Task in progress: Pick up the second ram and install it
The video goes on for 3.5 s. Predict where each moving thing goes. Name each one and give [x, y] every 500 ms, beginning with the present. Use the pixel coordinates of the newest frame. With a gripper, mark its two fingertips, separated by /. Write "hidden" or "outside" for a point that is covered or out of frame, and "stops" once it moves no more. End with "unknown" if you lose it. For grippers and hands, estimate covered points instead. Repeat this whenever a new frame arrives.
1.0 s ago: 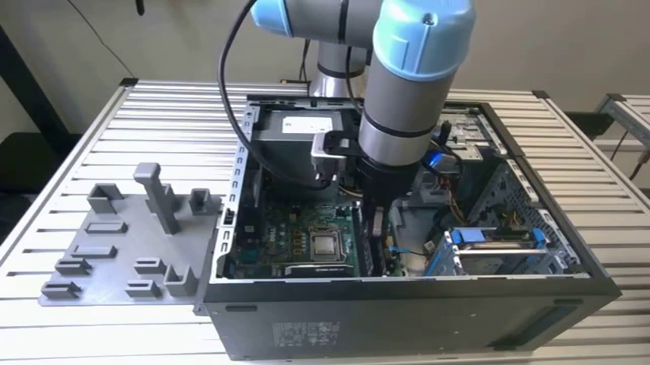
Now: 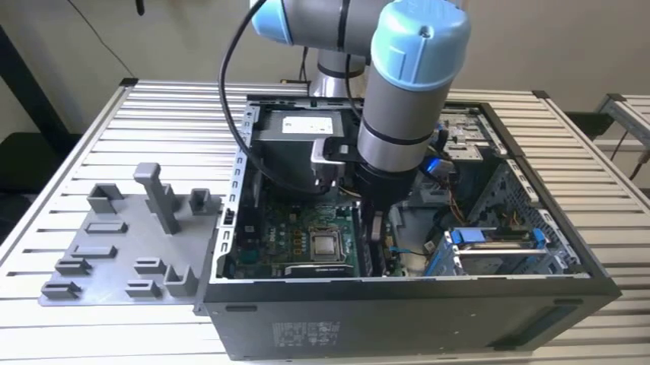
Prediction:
gripper: [367, 237]/[367, 238] [367, 238]/[367, 239] [368, 235]/[368, 235] [368, 232]/[368, 232] [369, 229]/[369, 229] [370, 227]/[370, 227] [370, 225]/[370, 225] [371, 220]/[371, 220]

